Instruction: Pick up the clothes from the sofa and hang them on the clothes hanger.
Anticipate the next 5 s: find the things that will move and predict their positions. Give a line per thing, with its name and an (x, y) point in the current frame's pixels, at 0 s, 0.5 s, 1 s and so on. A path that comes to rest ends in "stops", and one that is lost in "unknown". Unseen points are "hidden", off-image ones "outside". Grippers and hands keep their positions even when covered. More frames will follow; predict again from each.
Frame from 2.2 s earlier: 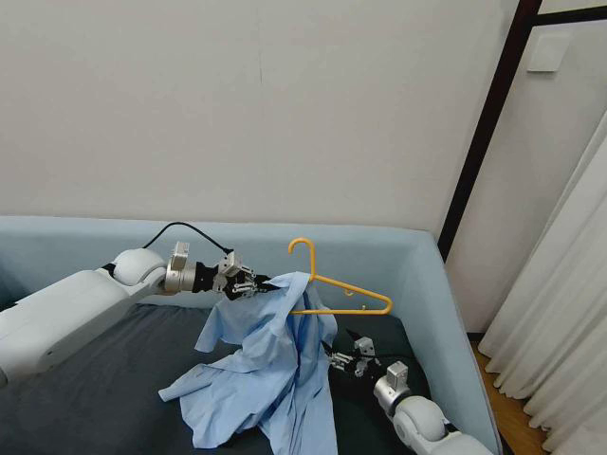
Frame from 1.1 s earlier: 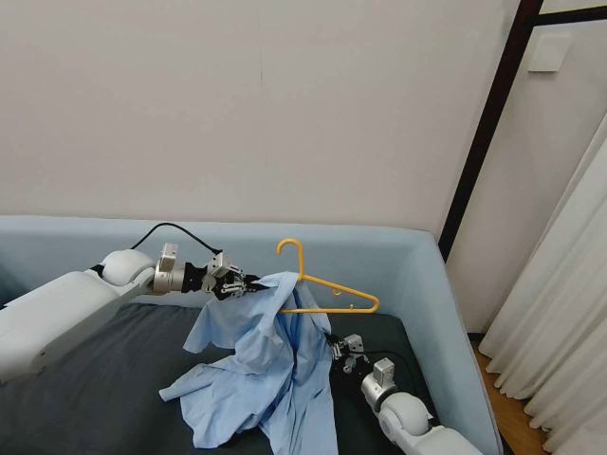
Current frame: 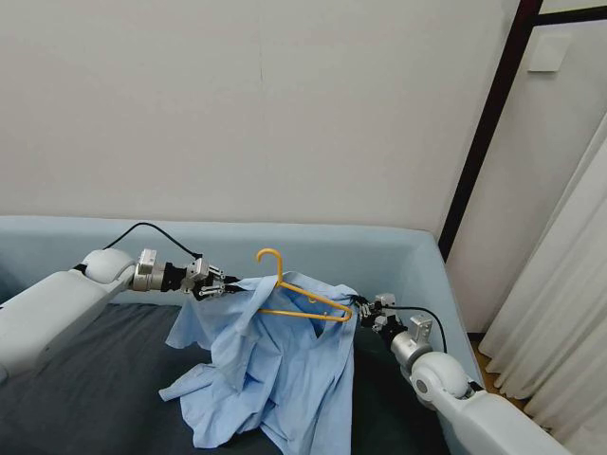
light blue shirt: (271, 368) (267, 366) (270, 360) (271, 357) (273, 356) (290, 346) (317, 303) (323, 295) (328, 286) (336, 281) (350, 285)
yellow clothes hanger: (278, 295) (272, 293) (273, 283) (276, 279) (283, 276) (309, 260) (329, 219) (334, 210) (339, 200) (347, 195) (368, 207)
robot's left gripper: (237, 285) (233, 282) (236, 269) (241, 258) (247, 257) (271, 259) (286, 227) (308, 192) (306, 188) (310, 197) (324, 217)
robot's right gripper: (357, 298) (349, 288) (355, 288) (355, 292) (346, 295) (351, 276) (353, 265) (374, 266) (368, 299) (391, 268) (400, 264)

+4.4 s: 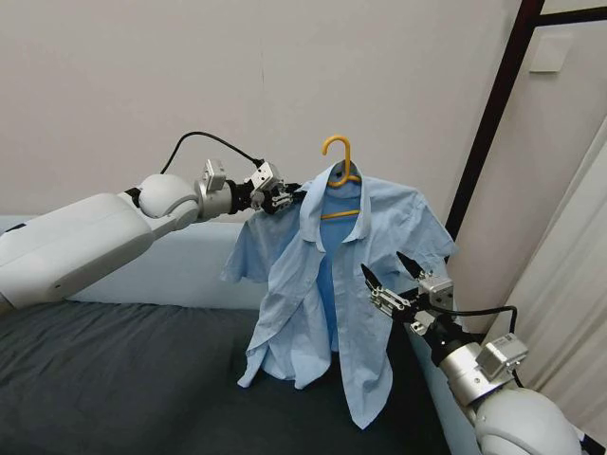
light blue shirt: (333, 280) (347, 284) (361, 289) (372, 280) (383, 270) (395, 261) (381, 263) (383, 274) (394, 288) (399, 298) (405, 305)
yellow clothes hanger: (343, 192) (364, 205) (384, 217) (392, 201) (399, 185) (407, 169) (398, 180) (398, 196) (404, 213) (407, 229) (411, 238)
robot's left gripper: (302, 193) (323, 215) (335, 214) (343, 194) (369, 165) (353, 165) (332, 171) (340, 184) (347, 208) (351, 213) (351, 211)
robot's right gripper: (389, 268) (400, 265) (405, 253) (423, 232) (433, 212) (418, 221) (438, 196) (472, 191) (460, 226) (450, 244) (448, 244)

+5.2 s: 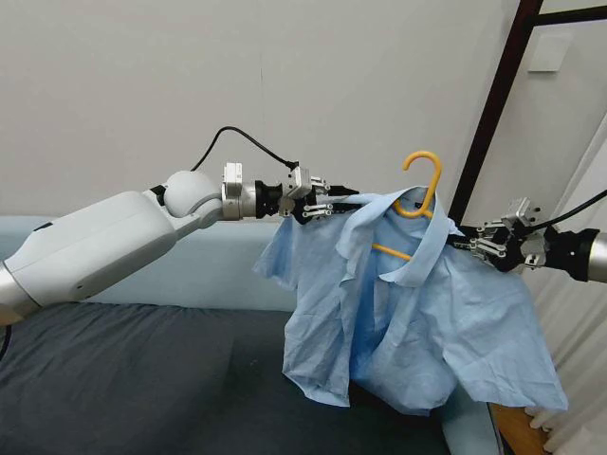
light blue shirt: (409, 302) (432, 283) (435, 282) (434, 285) (432, 288) (432, 291) (438, 286) (448, 280) (459, 282) (491, 277) (515, 279)
yellow clothes hanger: (414, 229) (440, 202) (437, 198) (436, 201) (435, 204) (434, 209) (442, 203) (451, 190) (469, 187) (531, 173) (584, 167)
robot's left gripper: (344, 196) (334, 177) (357, 212) (367, 219) (373, 219) (374, 220) (398, 225) (405, 213) (331, 268) (266, 332) (245, 341)
robot's right gripper: (455, 233) (477, 212) (472, 210) (473, 215) (467, 218) (468, 223) (475, 216) (486, 192) (498, 198) (575, 182) outside

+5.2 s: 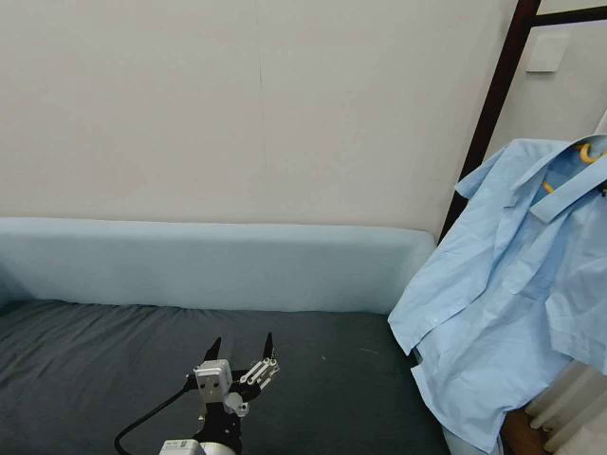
light blue shirt: (511, 288) (507, 296) (507, 246) (506, 196) (495, 188) (486, 181) (482, 182) (479, 189) (478, 188) (479, 183) (480, 182)
yellow clothes hanger: (585, 175) (566, 187) (560, 128) (555, 70) (538, 50) (532, 44) (529, 41) (528, 51) (532, 61) (534, 62) (539, 61)
robot's left gripper: (241, 346) (247, 367) (248, 366) (246, 366) (234, 367) (220, 364) (222, 365) (223, 364) (223, 364) (235, 360) (240, 362)
robot's right gripper: outside (580, 189) (566, 121) (570, 73) (552, 44) (553, 47) (549, 39) (562, 61) (535, 62) (534, 65) (518, 213)

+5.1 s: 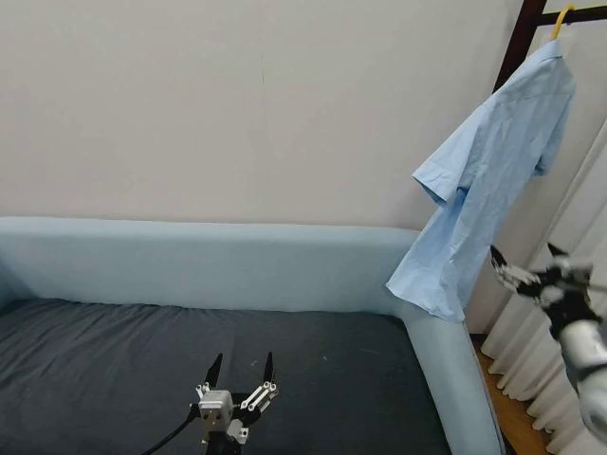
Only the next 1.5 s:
robot's left gripper: (242, 365) (221, 383) (211, 387) (212, 388)
robot's right gripper: (528, 254) (536, 381) (518, 413) (518, 417)

